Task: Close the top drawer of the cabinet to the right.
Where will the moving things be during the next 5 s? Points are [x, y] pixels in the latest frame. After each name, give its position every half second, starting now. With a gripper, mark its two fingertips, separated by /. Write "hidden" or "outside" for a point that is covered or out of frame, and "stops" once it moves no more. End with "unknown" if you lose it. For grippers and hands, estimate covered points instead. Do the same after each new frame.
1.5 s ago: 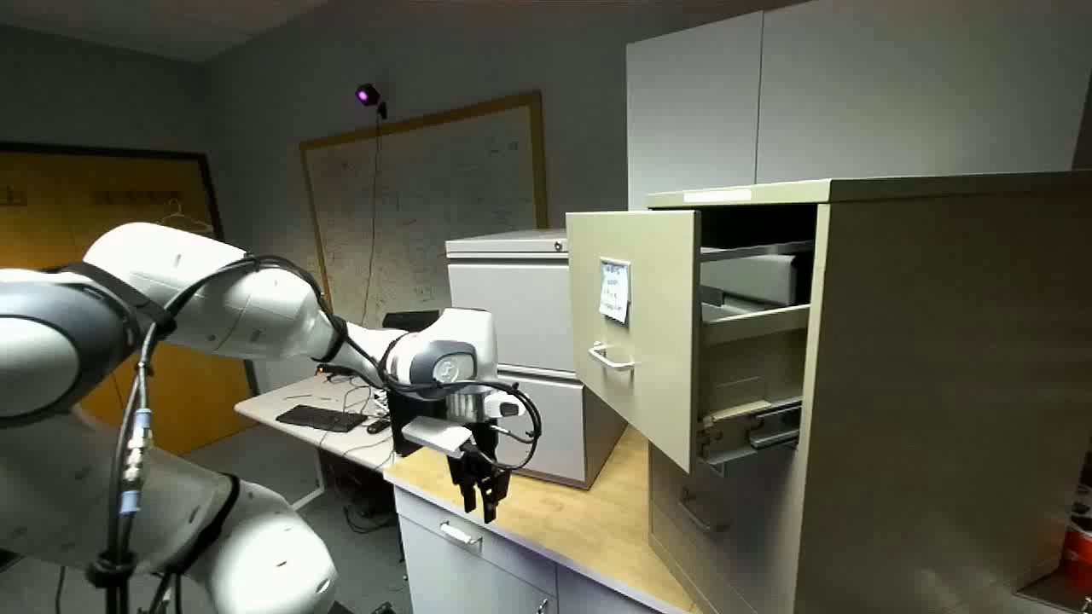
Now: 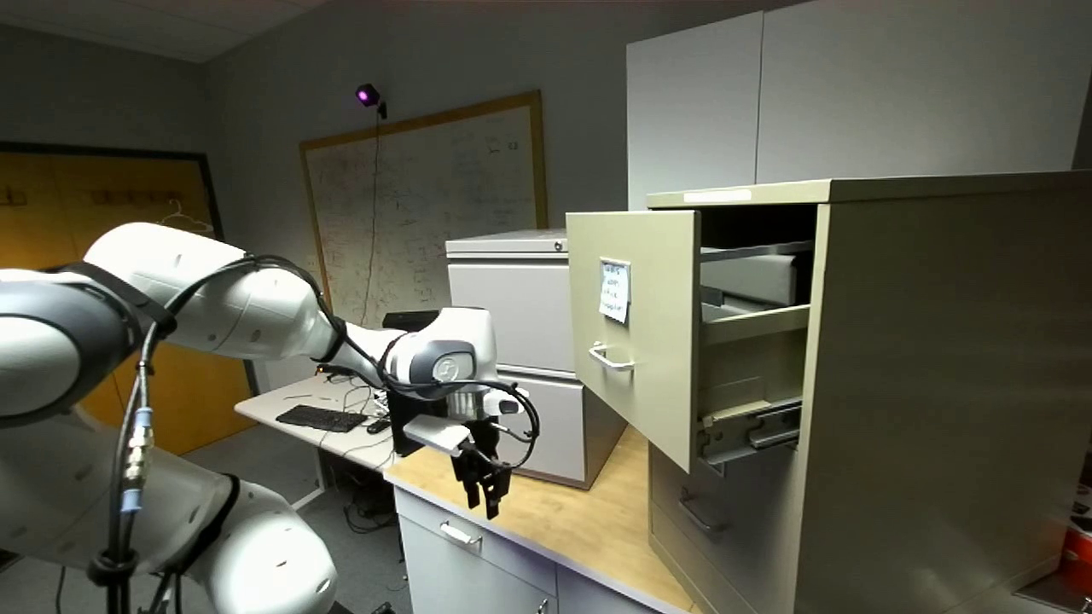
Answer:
beige filing cabinet drawer with paper label: [682, 331] [682, 331] [682, 331] [682, 331] [682, 331] [682, 331] [682, 331] [685, 330] [699, 327] [714, 324] [731, 320]
gripper: [498, 515]/[467, 498] [504, 509]/[472, 492] [512, 479]/[481, 469] [510, 438]/[502, 436] [517, 399]/[515, 399] [528, 362]/[526, 362] [547, 316]/[546, 316] [581, 305]/[580, 305] [594, 303]/[594, 303] [613, 302]/[612, 303] [633, 310]/[632, 311]

